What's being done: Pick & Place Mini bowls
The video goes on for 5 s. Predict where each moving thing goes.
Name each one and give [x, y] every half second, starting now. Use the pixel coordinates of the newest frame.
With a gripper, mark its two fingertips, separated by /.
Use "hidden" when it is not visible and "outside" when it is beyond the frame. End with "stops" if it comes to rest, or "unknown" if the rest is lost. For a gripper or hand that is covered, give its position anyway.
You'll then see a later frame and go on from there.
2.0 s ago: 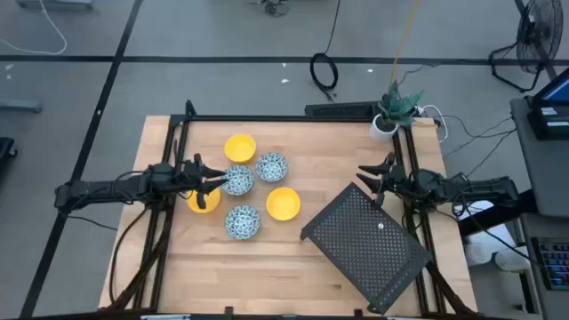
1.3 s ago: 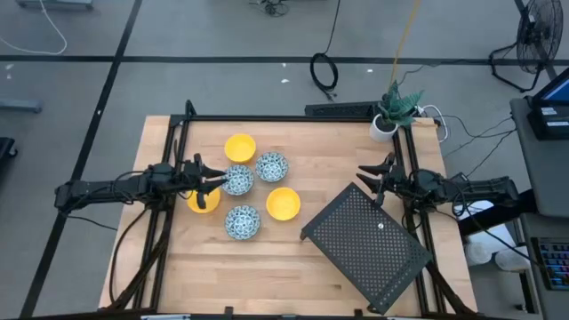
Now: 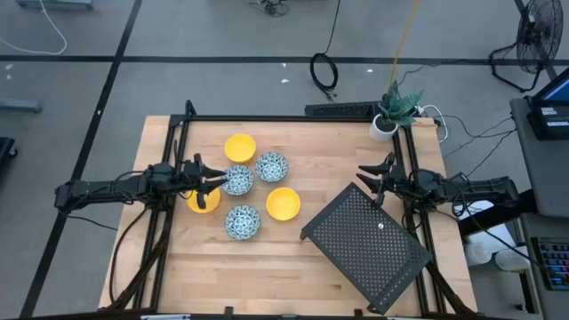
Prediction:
robot's left gripper: [227, 174]/[228, 181] [227, 174]/[228, 181] [227, 174]/[228, 181] [227, 174]/[228, 181] [227, 174]/[228, 181] [227, 174]/[228, 181] [227, 174]/[228, 180] [221, 161]/[222, 167] [213, 151]/[218, 154] [213, 142]/[227, 143] [223, 147]/[233, 150]

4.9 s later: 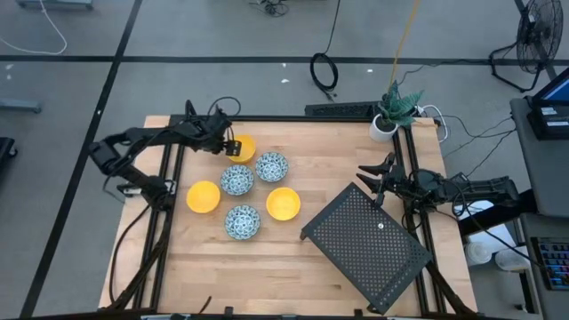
yellow mini bowl: [240, 148] [240, 148] [240, 148] [240, 148] [239, 148] [239, 148] [239, 148] [238, 148] [242, 143] [255, 132] [267, 140]
robot's left gripper: [222, 148]/[233, 150] [224, 143]/[233, 146] [223, 143]/[230, 145] [224, 144]/[228, 146] [225, 145]/[227, 145] [225, 145]/[227, 145] [225, 145]/[227, 145] [225, 145]/[227, 145] [229, 136]/[229, 136] [240, 121]/[240, 121] [252, 123]/[252, 123]

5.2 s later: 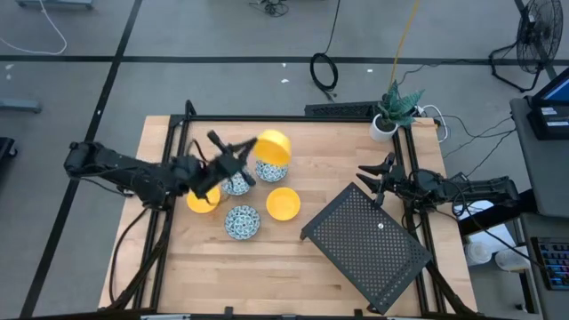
yellow mini bowl: [272, 148] [273, 143] [277, 126] [288, 122] [294, 127] [294, 130] [297, 131] [299, 133] [303, 143] [320, 153] [335, 170]
robot's left gripper: [258, 140]/[258, 140] [259, 140]/[259, 140] [263, 122]/[263, 122] [278, 115]/[278, 115] [285, 125]/[285, 125] [284, 127]/[284, 127] [286, 128]/[286, 128] [286, 130]/[288, 132] [287, 148]/[293, 166] [255, 149]/[259, 173] [247, 148]/[251, 172]
robot's right gripper: [356, 176]/[358, 170] [356, 176]/[358, 170] [358, 173]/[359, 167] [361, 155]/[364, 150] [319, 153]/[329, 140] [308, 142]/[318, 130] [309, 134]/[316, 126] [314, 129]/[314, 129] [317, 133]/[317, 133] [332, 137]/[332, 137] [352, 169]/[352, 169]

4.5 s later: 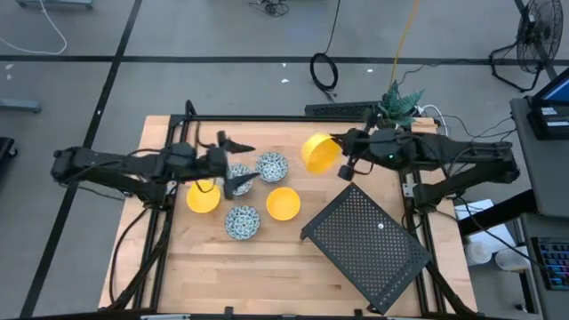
yellow mini bowl: [320, 153] [335, 170] [350, 186] [359, 197] stops
robot's left gripper: [255, 149]/[259, 173] [247, 148]/[251, 172] [247, 148]/[251, 173] [247, 149]/[251, 173] [247, 149]/[251, 173] [247, 149]/[251, 173] [247, 149]/[251, 173] [247, 149]/[251, 173] [247, 149]/[251, 173] [247, 149]/[251, 173] [235, 159]/[245, 172]
robot's right gripper: [332, 137]/[332, 137] [352, 169]/[352, 169] [360, 179]/[360, 179] [361, 178]/[361, 178] [360, 182]/[360, 182] [361, 184]/[361, 183] [363, 187]/[365, 181] [366, 182]/[368, 175] [359, 166]/[360, 159] [361, 190]/[356, 181] [371, 196]/[366, 186]

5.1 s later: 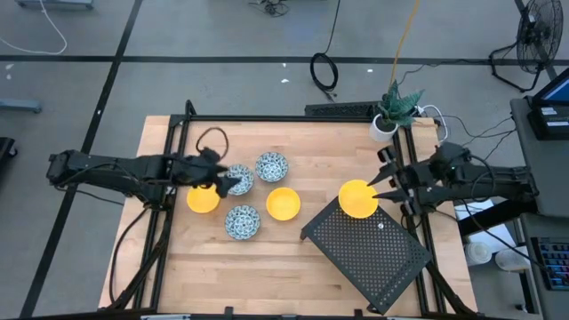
robot's left gripper: [230, 170]/[241, 181] [212, 205]/[224, 214] [198, 204]/[211, 218] [202, 204]/[215, 218] [198, 202]/[211, 215] [193, 191]/[209, 202] [185, 186]/[205, 191] [195, 191]/[212, 199] [200, 188]/[217, 197] [190, 184]/[209, 191] [185, 189]/[203, 196]

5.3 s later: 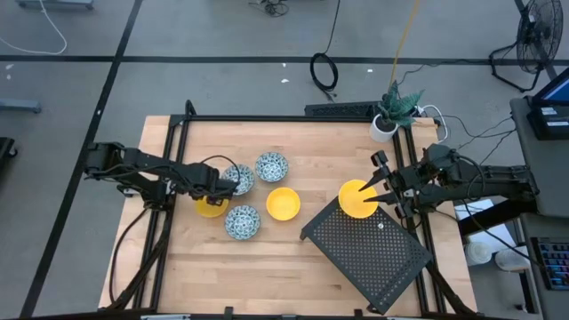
robot's left gripper: [185, 190]/[203, 197] [188, 193]/[206, 200] [194, 193]/[211, 200] [191, 192]/[208, 199] [200, 193]/[209, 197] [193, 195]/[200, 198] [193, 194]/[200, 197] [194, 195]/[199, 197] [195, 193]/[199, 195] [192, 196]/[193, 197] [206, 192]/[206, 192]

